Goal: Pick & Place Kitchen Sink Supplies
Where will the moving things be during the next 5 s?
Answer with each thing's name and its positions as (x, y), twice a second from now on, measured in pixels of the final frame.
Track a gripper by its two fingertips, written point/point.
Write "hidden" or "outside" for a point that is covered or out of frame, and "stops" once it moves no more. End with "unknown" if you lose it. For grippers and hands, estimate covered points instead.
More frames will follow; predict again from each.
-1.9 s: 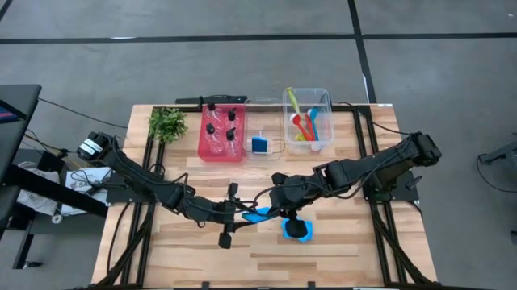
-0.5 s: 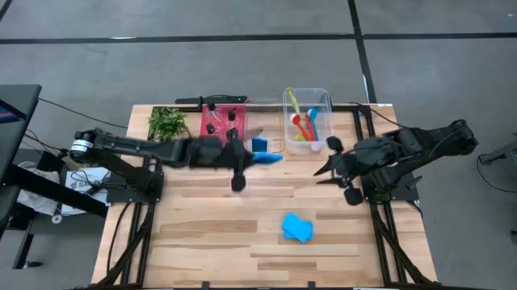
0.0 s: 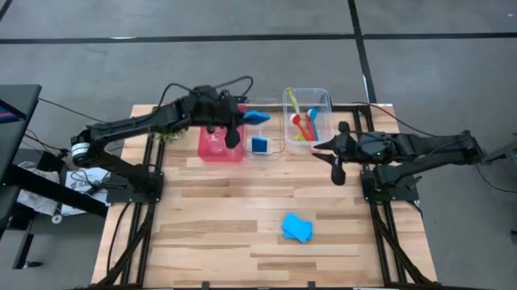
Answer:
blue sponge: (255, 118) (255, 104) (257, 104) (259, 112) (260, 117) (260, 119) (259, 120) (260, 122) (261, 123) (260, 124) (259, 127)
robot's left gripper: (253, 119)/(253, 120) (255, 98)/(255, 99) (258, 105)/(258, 106) (260, 115)/(260, 116) (261, 120)/(261, 121) (261, 119)/(261, 121) (260, 121)/(260, 123) (261, 123)/(261, 125) (262, 123)/(262, 125) (263, 122)/(263, 124) (260, 128)/(260, 130)
robot's right gripper: (316, 153)/(317, 147) (304, 148)/(306, 143) (297, 148)/(300, 143) stops

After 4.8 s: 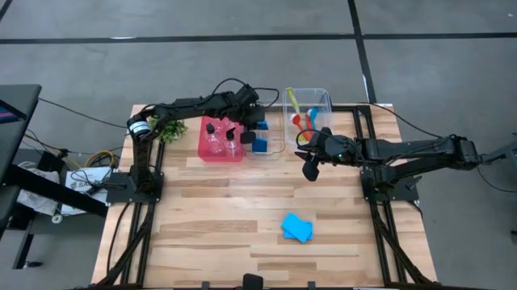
blue sponge: (258, 125) (260, 131) (260, 131) (260, 132) (260, 132) (259, 133) (259, 133) (259, 133) (259, 134) stops

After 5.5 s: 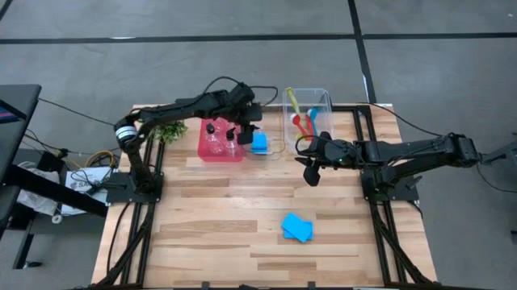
blue sponge: (296, 227) (296, 227) (296, 227) (297, 227) (298, 228) (299, 229) (300, 221) (300, 212) (285, 189) (269, 161) (265, 145)
robot's left gripper: (259, 122)/(259, 129) (261, 143)/(260, 151) (271, 186)/(270, 195) (277, 210)/(280, 216) (280, 214)/(284, 217) (283, 220)/(288, 224) (286, 224)/(287, 225) (293, 213)/(293, 213) (270, 181)/(270, 181) (245, 153)/(245, 153) (251, 146)/(251, 146)
robot's right gripper: (296, 157)/(299, 152) (297, 165)/(299, 160) (313, 184)/(313, 178) (324, 196)/(325, 192) (325, 200)/(326, 196) (325, 200)/(326, 195) (324, 201)/(325, 197) (321, 204)/(322, 200) (322, 209)/(323, 204) (322, 220)/(321, 214) (320, 224)/(318, 218)

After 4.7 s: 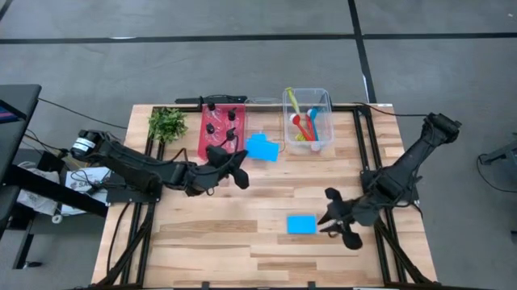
blue sponge: (263, 150) (264, 140) (257, 122) stops
robot's left gripper: (247, 151)/(247, 151) (251, 141)/(251, 141) (244, 123)/(244, 123) (242, 117)/(245, 119) (247, 126)/(253, 131) (256, 161)/(259, 167) (265, 199)/(267, 207) (282, 214)/(283, 222) (289, 218)/(290, 226) stops
robot's right gripper: (324, 230)/(321, 224) (315, 212)/(314, 206) (311, 203)/(310, 196) (310, 200)/(310, 194) (309, 197)/(309, 191) (309, 190)/(310, 185) (314, 208)/(314, 202) (321, 220)/(320, 214) (324, 224)/(323, 218) (326, 227)/(325, 220) (328, 229)/(326, 223)

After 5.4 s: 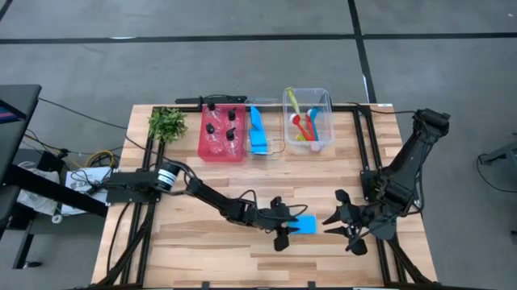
blue sponge: (301, 225) (300, 224) (298, 224) (293, 222) (295, 221) (294, 215) (291, 215) (291, 216) stops
robot's left gripper: (298, 221)/(299, 229) (295, 225)/(296, 232) (290, 228)/(290, 228) (290, 223)/(290, 223) (292, 223)/(292, 223) (293, 217)/(293, 217) (292, 204)/(292, 204) (289, 218)/(289, 226) (287, 214)/(287, 227) (283, 222)/(285, 231) (285, 228)/(285, 228)

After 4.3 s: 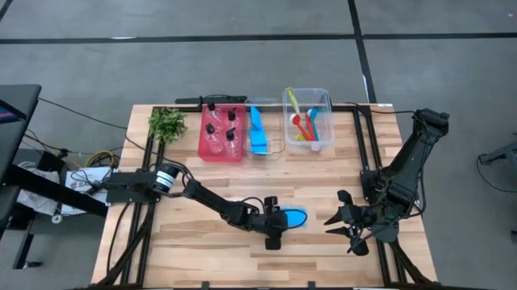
blue sponge: (292, 217) (292, 219) (290, 216) (287, 190) (283, 165) (280, 148) (274, 137) (267, 128) (265, 133) (264, 138) (264, 139)
robot's left gripper: (285, 218)/(286, 229) (284, 227)/(285, 231) (286, 226)/(286, 227) (286, 208)/(286, 208) (284, 175)/(284, 175) (280, 158)/(280, 158) (267, 143)/(267, 143) (264, 137)/(265, 137) (262, 133)/(266, 137) (261, 134)/(270, 144) (265, 150)/(271, 165)
robot's right gripper: (332, 232)/(330, 225) (332, 232)/(330, 225) (332, 232)/(330, 225) (328, 226)/(327, 220) (325, 213)/(325, 207) (322, 205)/(323, 200) (320, 201)/(321, 195) (320, 199)/(321, 194) (320, 199)/(321, 194) (320, 199)/(321, 194) (320, 205)/(321, 200)

